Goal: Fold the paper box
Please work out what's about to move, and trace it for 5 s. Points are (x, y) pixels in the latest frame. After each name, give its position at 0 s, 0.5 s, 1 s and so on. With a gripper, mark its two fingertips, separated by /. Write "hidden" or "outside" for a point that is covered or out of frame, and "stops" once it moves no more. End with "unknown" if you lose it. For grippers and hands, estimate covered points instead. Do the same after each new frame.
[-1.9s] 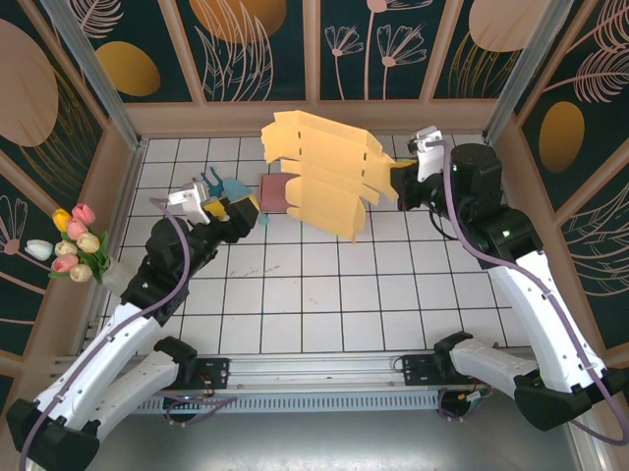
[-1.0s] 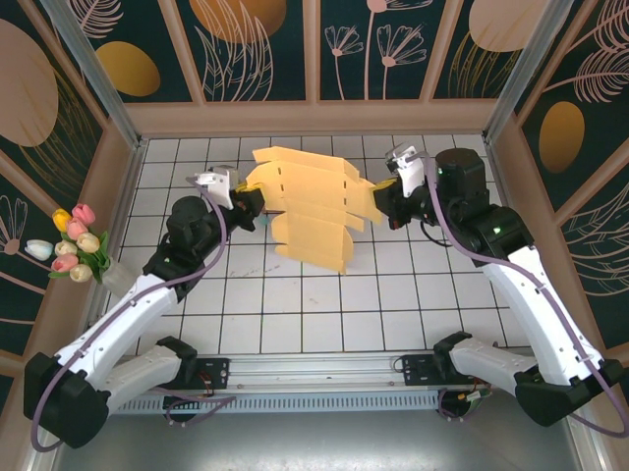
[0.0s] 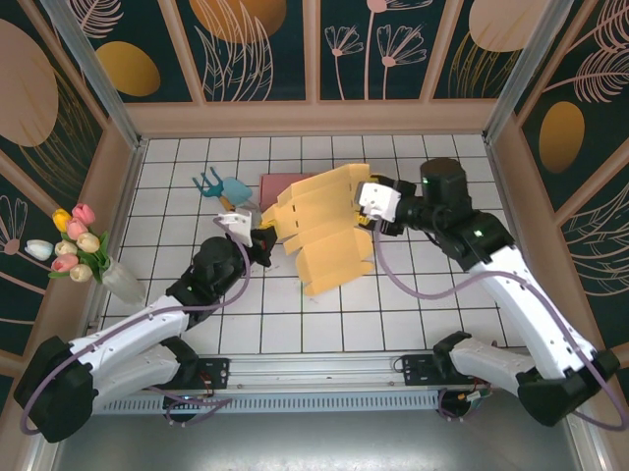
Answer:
yellow paper box: (323, 227) (320, 247) (324, 249) (328, 254) (333, 265) (340, 276) (341, 287) (340, 287) (341, 286) (341, 283) (338, 274)
robot's left gripper: (274, 222)/(275, 222) (272, 228)/(273, 228) (274, 229)/(275, 230) (274, 229)/(275, 230) (243, 220)/(252, 222) (292, 230)/(297, 230) (306, 233)/(311, 233) (309, 232)/(315, 232) (325, 232)/(330, 232) (300, 236)/(310, 236) (284, 261)/(298, 260)
robot's right gripper: (357, 212)/(364, 188) (352, 215)/(352, 192) (349, 213)/(347, 193) (351, 208)/(351, 207) (355, 217)/(355, 216) (362, 231)/(362, 230) (364, 243)/(364, 242) (364, 246)/(364, 246) (366, 243)/(366, 242) (360, 237)/(360, 236) (361, 229)/(361, 228)

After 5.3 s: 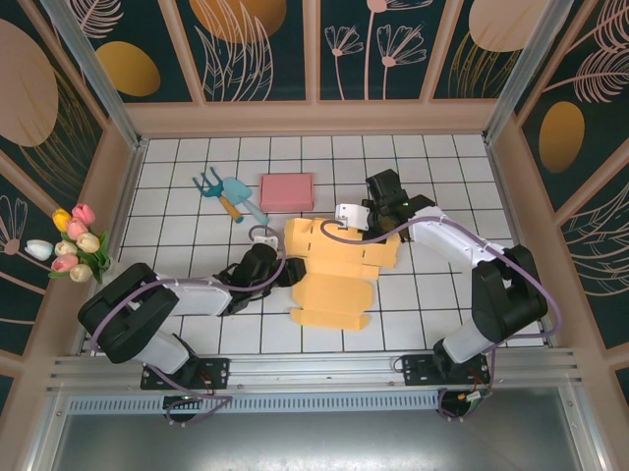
yellow paper box: (337, 269) (339, 267) (337, 263) (331, 260) (327, 261) (325, 266) (328, 265) stops
robot's left gripper: (290, 266)/(303, 264) (310, 256)/(321, 255) (307, 249)/(319, 249) (242, 242)/(256, 241) (232, 254)/(247, 252) (234, 258)/(250, 258) (253, 251)/(269, 253) (274, 251)/(290, 257) (282, 249)/(294, 253) (262, 244)/(276, 247) (251, 255)/(269, 257)
robot's right gripper: (360, 225)/(360, 225) (361, 223)/(361, 222) (362, 223)/(362, 222) (351, 220)/(351, 220) (337, 222)/(337, 222) (339, 233)/(339, 232) (342, 229)/(342, 229) stops

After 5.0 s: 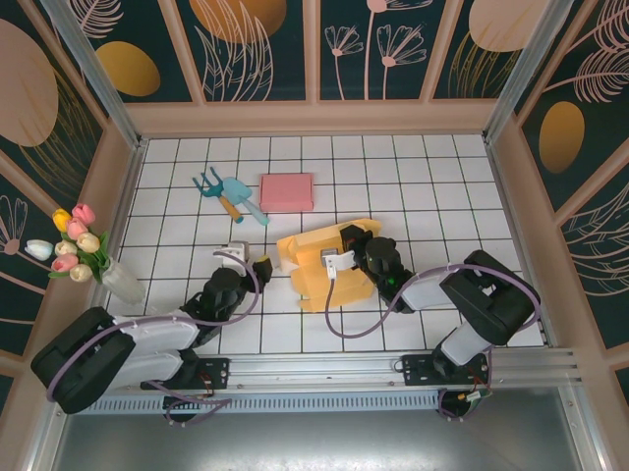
robot's left gripper: (249, 255)/(266, 257) (266, 254)/(283, 259) (283, 252)/(291, 256) (294, 255)/(301, 259) (306, 256)/(312, 260) (303, 255)/(308, 258) (266, 249)/(274, 252) (276, 246)/(284, 250) (294, 250)/(300, 255) (294, 259)/(301, 266) (294, 252)/(301, 260)

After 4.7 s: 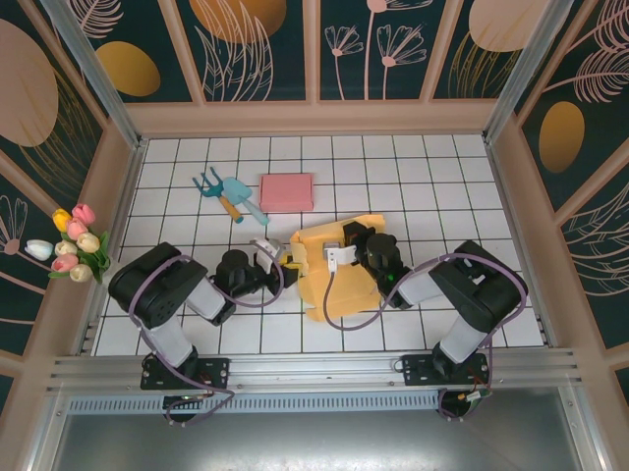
yellow paper box: (338, 265) (339, 266) (340, 269) (339, 269) (335, 266) (324, 259) (320, 258) (317, 258) stops
robot's left gripper: (293, 258)/(301, 266) (295, 255)/(302, 262) (301, 260)/(308, 267) (298, 252)/(308, 258) (295, 245)/(306, 249) (288, 235)/(291, 235) (275, 231)/(290, 232) (285, 226)/(291, 226) (281, 228)/(288, 228) stops
robot's right gripper: (345, 225)/(345, 224) (346, 226)/(346, 226) (345, 231)/(345, 230) (345, 231)/(345, 231) (346, 232)/(346, 232) (338, 233)/(338, 232) (336, 232)/(336, 231) stops

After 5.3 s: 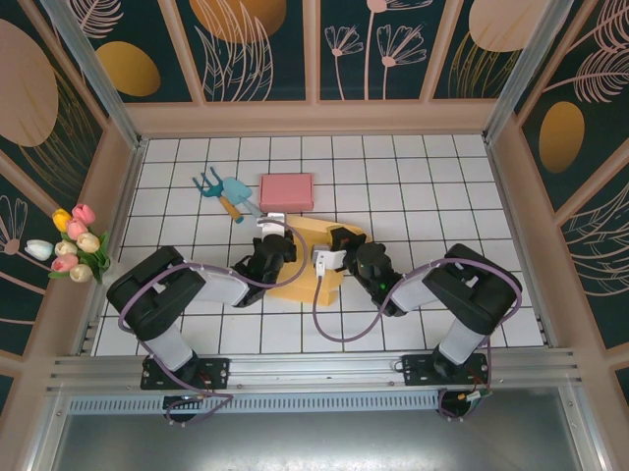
robot's right gripper: (331, 230)/(331, 229) (332, 230)/(332, 229) (332, 230)/(332, 229) (332, 230)/(332, 230) (330, 248)/(332, 239) (318, 221)/(325, 212) (320, 226)/(329, 222) (328, 225)/(340, 225) (335, 235)/(347, 240) (322, 233)/(333, 237) (334, 250)/(347, 251)

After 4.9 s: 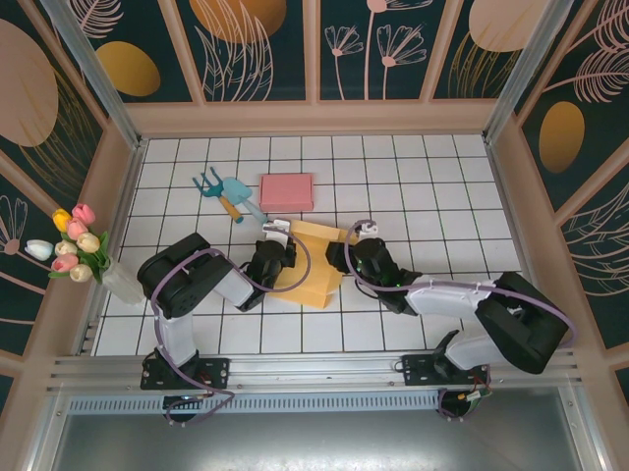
robot's right gripper: (331, 244)/(343, 245) (345, 253)/(358, 253) (346, 251)/(359, 253) (325, 247)/(337, 246) (318, 249)/(330, 247) (337, 252)/(350, 250) (381, 235)/(399, 236) (363, 242)/(379, 241) (352, 243)/(367, 240) (343, 247)/(358, 241) (339, 245)/(352, 239)

